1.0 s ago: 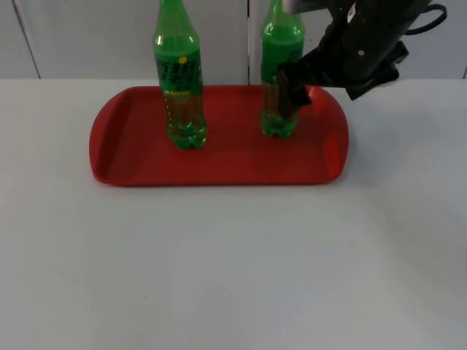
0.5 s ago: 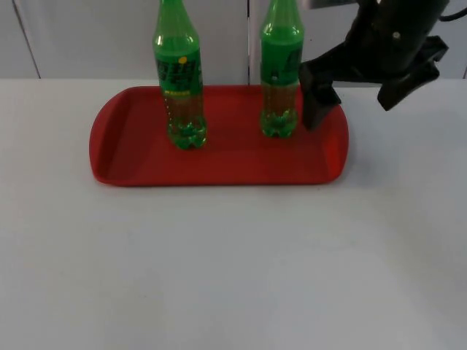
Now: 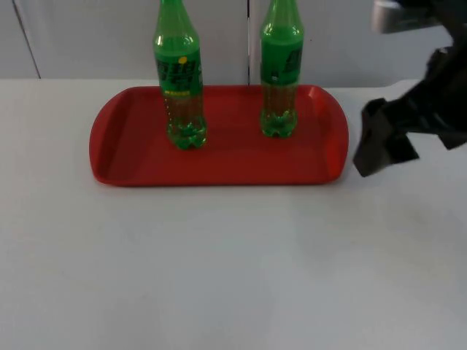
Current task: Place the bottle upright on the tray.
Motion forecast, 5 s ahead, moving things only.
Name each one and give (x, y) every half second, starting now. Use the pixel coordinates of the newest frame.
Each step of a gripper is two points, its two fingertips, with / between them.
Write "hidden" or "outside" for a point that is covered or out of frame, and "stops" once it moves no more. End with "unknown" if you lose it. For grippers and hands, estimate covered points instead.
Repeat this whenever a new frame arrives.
robot's right gripper: (372, 162)/(437, 143) outside outside outside stops

